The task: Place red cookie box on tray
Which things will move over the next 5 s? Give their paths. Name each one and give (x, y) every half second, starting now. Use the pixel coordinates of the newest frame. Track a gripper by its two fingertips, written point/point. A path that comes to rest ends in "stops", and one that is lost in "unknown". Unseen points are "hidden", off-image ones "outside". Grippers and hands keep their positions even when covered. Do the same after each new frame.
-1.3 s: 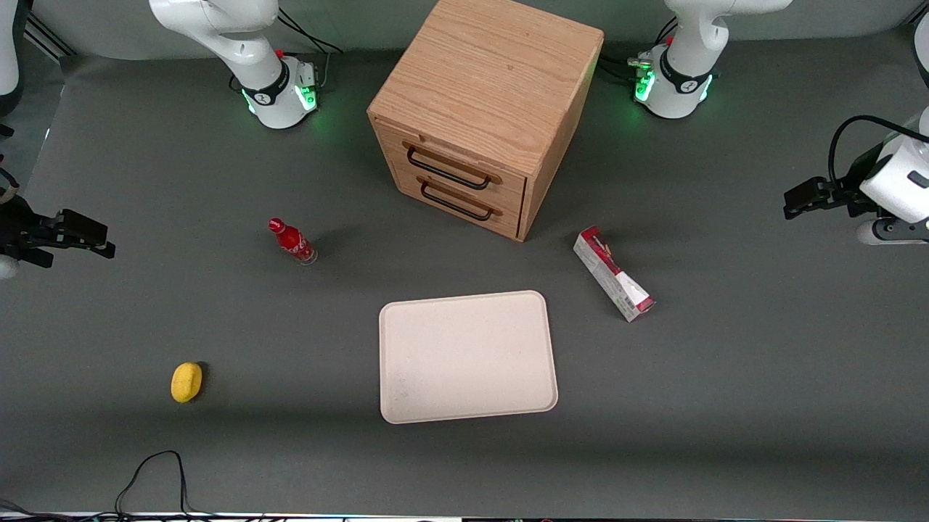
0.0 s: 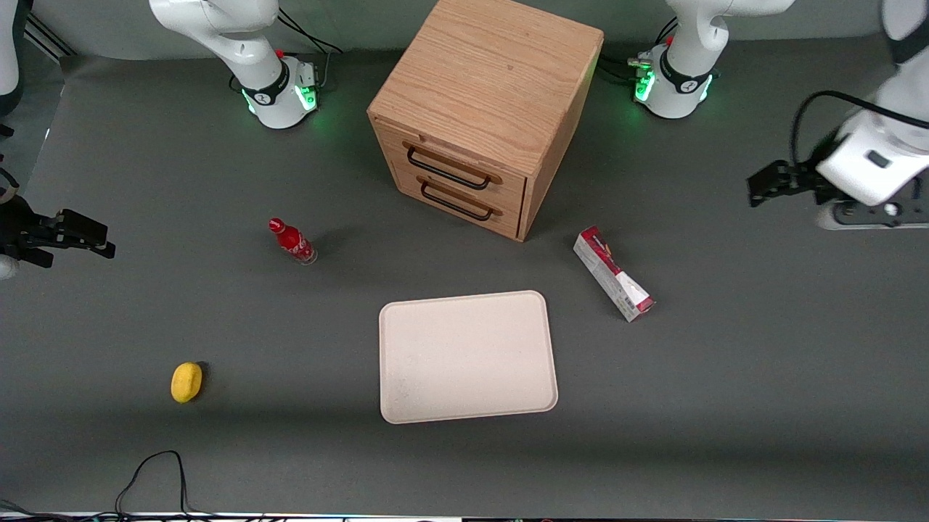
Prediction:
red and white cookie box: (614, 273) (614, 273) (614, 273) (614, 273) (614, 273) (614, 273) (614, 273) (640, 260) (672, 245) (699, 233) (673, 265)
gripper: (749, 202)/(810, 199) (647, 229)/(701, 210) (641, 241)/(691, 217) (620, 274)/(656, 244) (608, 285)/(636, 257) (604, 284)/(629, 258) (606, 280)/(619, 269) (613, 274)/(614, 273) (646, 246)/(647, 245) (700, 231)/(701, 231) (693, 256)/(695, 256)

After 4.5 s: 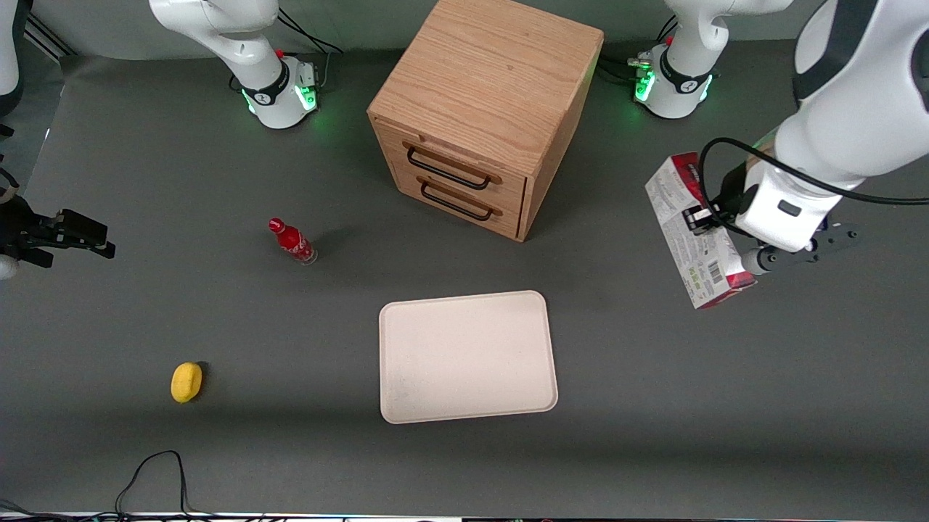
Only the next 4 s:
red and white cookie box: (701, 231) (675, 263) (601, 323) (537, 347) (532, 346) stops
gripper: (697, 230)/(698, 230) (698, 253)/(700, 253) (599, 324)/(601, 324) (534, 349)/(536, 349) (526, 344)/(528, 344) (520, 348)/(541, 345) (556, 326)/(605, 318) (700, 250)/(755, 243) (778, 206)/(836, 198)

